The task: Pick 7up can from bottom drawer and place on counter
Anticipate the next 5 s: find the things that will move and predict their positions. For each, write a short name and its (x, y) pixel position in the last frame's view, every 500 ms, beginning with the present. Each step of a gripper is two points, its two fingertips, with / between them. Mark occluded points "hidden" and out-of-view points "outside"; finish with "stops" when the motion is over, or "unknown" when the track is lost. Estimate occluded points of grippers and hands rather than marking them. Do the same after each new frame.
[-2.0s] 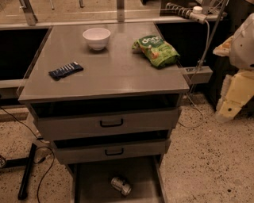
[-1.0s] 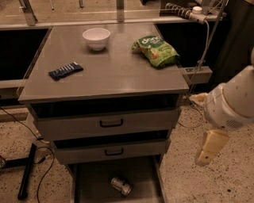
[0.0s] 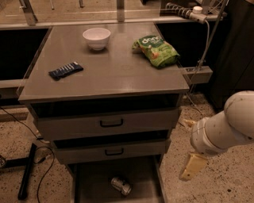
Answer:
robot gripper: (184, 121)/(183, 179) (171, 134)/(171, 185) (164, 143)/(163, 190) (161, 149)/(158, 193) (160, 152)/(157, 194) (160, 155)/(156, 195) (157, 157)/(153, 195) (154, 162)/(150, 199) (150, 166)/(147, 201) (143, 170)/(139, 201) (136, 172)/(132, 201)

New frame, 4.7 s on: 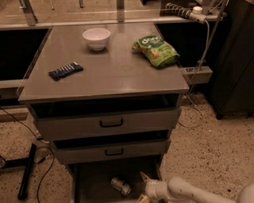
robot gripper: (140, 172)/(137, 201) (134, 172)/(129, 201) (128, 172)/(122, 201) (126, 172)/(120, 201) (126, 172)/(119, 201) (125, 174)/(119, 201) (121, 180)/(117, 197) (120, 181)/(118, 195) (120, 180)/(118, 194) (123, 180)/(121, 193) (125, 177)/(123, 191)

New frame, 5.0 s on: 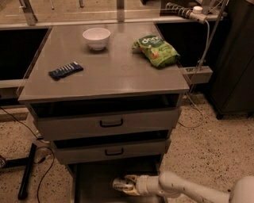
silver 7up can: (123, 185) (130, 178) (136, 170) (140, 161) (145, 151) (150, 140) (154, 123) (152, 97) (149, 85) (143, 77) (133, 65)
robot gripper: (125, 177)/(123, 191) (131, 169)/(130, 185) (137, 161)/(136, 178) (141, 152)/(140, 170) (145, 142)/(145, 161) (149, 130)/(150, 151) (153, 111)/(154, 133) (151, 83)/(152, 107) (147, 71)/(149, 95) (142, 64)/(143, 87) (133, 52)/(133, 72)

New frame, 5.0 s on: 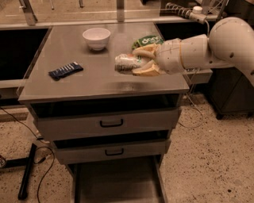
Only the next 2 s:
silver 7up can: (133, 65) (129, 63) (126, 62) (121, 63) (117, 63)
robot gripper: (133, 52)/(133, 72) (130, 50)/(128, 67) (127, 50)/(124, 65) (123, 51)/(120, 66) (120, 52)/(116, 66)

